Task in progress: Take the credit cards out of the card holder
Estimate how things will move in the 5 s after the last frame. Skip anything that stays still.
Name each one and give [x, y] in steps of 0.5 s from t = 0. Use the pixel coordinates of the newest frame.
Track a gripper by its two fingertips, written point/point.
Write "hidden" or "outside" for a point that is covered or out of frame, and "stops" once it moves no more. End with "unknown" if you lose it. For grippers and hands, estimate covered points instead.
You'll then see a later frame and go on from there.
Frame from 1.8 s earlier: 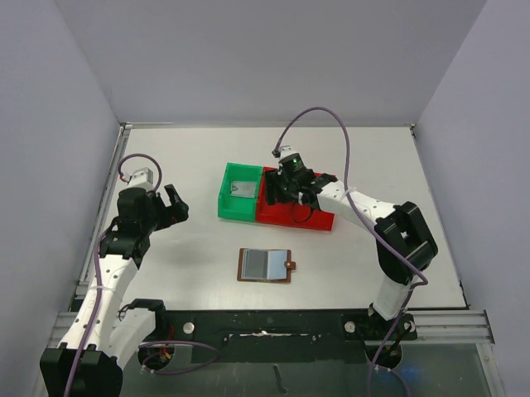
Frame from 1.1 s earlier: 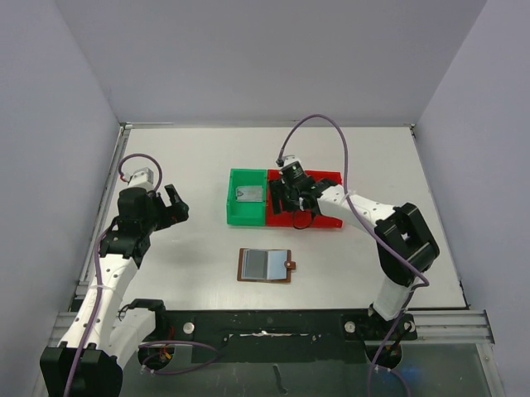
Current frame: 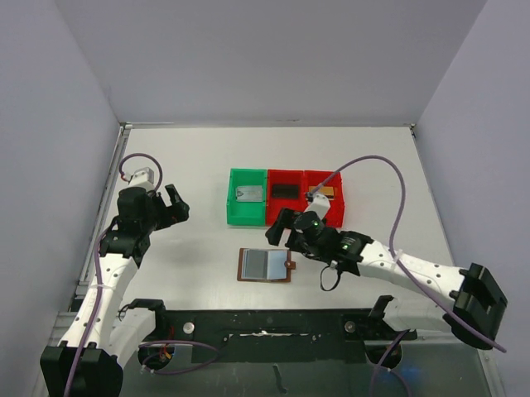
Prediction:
robot's right gripper: [267, 233]/[292, 240] [245, 256]/[269, 259] [253, 250]/[271, 252] [257, 259]/[264, 260] [262, 259]/[263, 259] [261, 258]/[267, 259] [248, 251]/[266, 252] [248, 255]/[267, 255] [244, 256]/[263, 255] [242, 253]/[263, 253] [246, 257]/[266, 258]

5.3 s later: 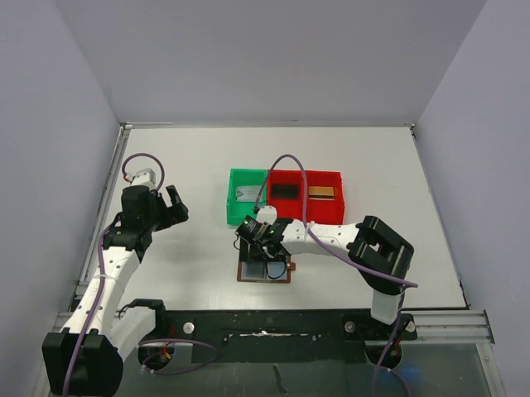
robot's left gripper: [162, 217]/[186, 209] [162, 217]/[186, 209] [162, 217]/[186, 209] [180, 220]/[199, 212] [231, 264]/[242, 259] [240, 263]/[247, 259] [244, 264]/[248, 262] [248, 266]/[250, 265] [248, 266]/[251, 265] [261, 263]/[265, 262] [265, 264]/[272, 263]
robot's right gripper: [246, 257]/[266, 258] [246, 257]/[266, 258] [248, 256]/[264, 258] [246, 254]/[261, 256] [246, 253]/[260, 256] [245, 253]/[260, 256] [246, 253]/[260, 256] [244, 253]/[261, 256] [249, 244]/[268, 248] [279, 243]/[300, 251] [292, 238]/[311, 247]

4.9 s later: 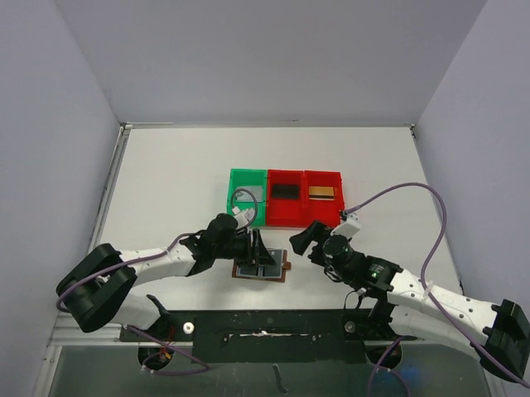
robot's left gripper: [269, 264]/[275, 263] [254, 258]/[263, 256] [248, 257]/[258, 255] [254, 262]/[264, 259] [257, 262]/[266, 259] [255, 259]/[265, 256] [256, 264]/[267, 261] [259, 265]/[268, 263] [261, 265]/[268, 264] [262, 269]/[267, 268] [264, 270]/[265, 269]
robot's right gripper: [291, 238]/[311, 247] [282, 243]/[299, 250] [268, 252]/[277, 255] [275, 258]/[284, 262] [278, 252]/[286, 256] [269, 256]/[275, 258] [273, 263]/[278, 265] stops

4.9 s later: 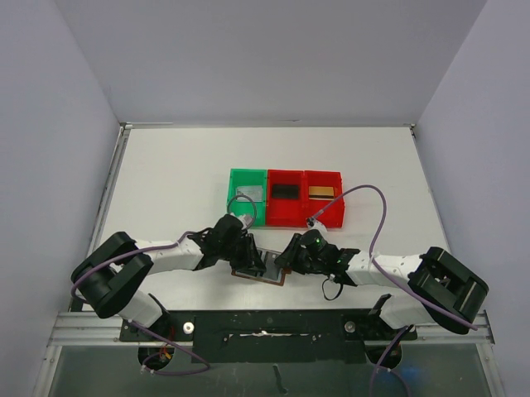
black credit card: [272, 266] [271, 266] [268, 265] [267, 265] [266, 265] [265, 264] [264, 263] [259, 257] [247, 247] [234, 244] [235, 242]
robot's left gripper: [264, 270]/[266, 269] [264, 269]/[264, 269] [260, 268]/[260, 268] [259, 267]/[259, 267] [259, 267]/[260, 267] [261, 266]/[263, 265] [263, 265]/[264, 265] [258, 260]/[258, 260] [246, 248]/[246, 248] [228, 248]/[228, 248] [231, 246]/[231, 246]
robot's right gripper: [276, 261]/[280, 263] [276, 261]/[280, 264] [276, 262]/[280, 264] [274, 261]/[279, 263] [269, 262]/[275, 264] [268, 261]/[273, 264] [268, 261]/[273, 264] [268, 261]/[273, 263] [267, 258]/[272, 259] [258, 263]/[261, 264] [255, 247]/[266, 250]

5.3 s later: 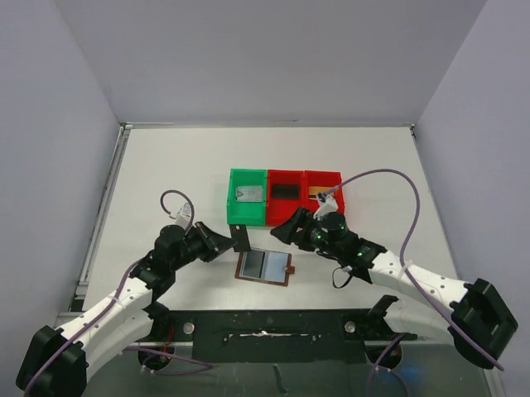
black credit card: [240, 238] [256, 238] [266, 239] [268, 237] [269, 237] [270, 237] [270, 236] [273, 234] [282, 229] [287, 221] [285, 205]
robot's left gripper: [237, 241]/[237, 241] [251, 241]/[251, 241] [261, 243]/[261, 243] [263, 241]/[263, 241] [264, 241]/[264, 241] [264, 241]/[264, 241] [264, 239]/[264, 239] [264, 240]/[265, 240] [247, 235]/[257, 232] [211, 212]/[231, 210] [164, 212]/[188, 205]
robot's right gripper: [272, 231]/[285, 236] [304, 225]/[320, 234] [294, 228]/[301, 233] [284, 236]/[287, 238] [278, 238]/[279, 238] [273, 239]/[273, 239] [273, 238]/[273, 238] [273, 238]/[273, 238] [283, 233]/[283, 233] [294, 223]/[294, 223] [291, 205]/[291, 205]

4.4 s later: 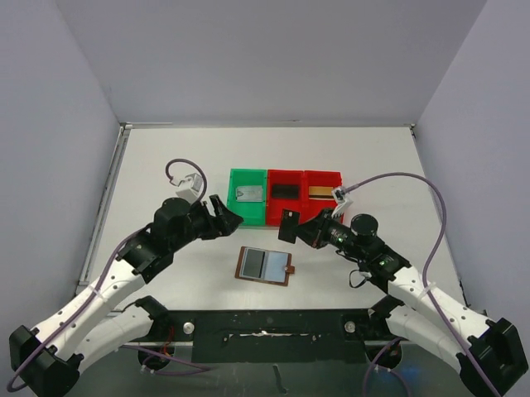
black credit card: [288, 226] [286, 210] [283, 193] [284, 192] [283, 193] hidden hidden hidden hidden hidden hidden
robot's left gripper: [225, 221]/[241, 218] [178, 209]/[203, 204] [163, 215]/[187, 208] [165, 214]/[188, 207] [164, 213]/[188, 208] [163, 213]/[188, 207] [163, 213]/[188, 207] [165, 214]/[189, 208] [168, 215]/[192, 209] stops
robot's right gripper: [291, 228]/[291, 228] [295, 211]/[295, 211] [295, 197]/[295, 197] [295, 193]/[295, 193] [290, 191]/[290, 191] [290, 189]/[290, 189] [288, 185]/[288, 185] [286, 182]/[286, 182] [287, 185]/[287, 182] [288, 187]/[289, 180] [287, 191]/[289, 181]

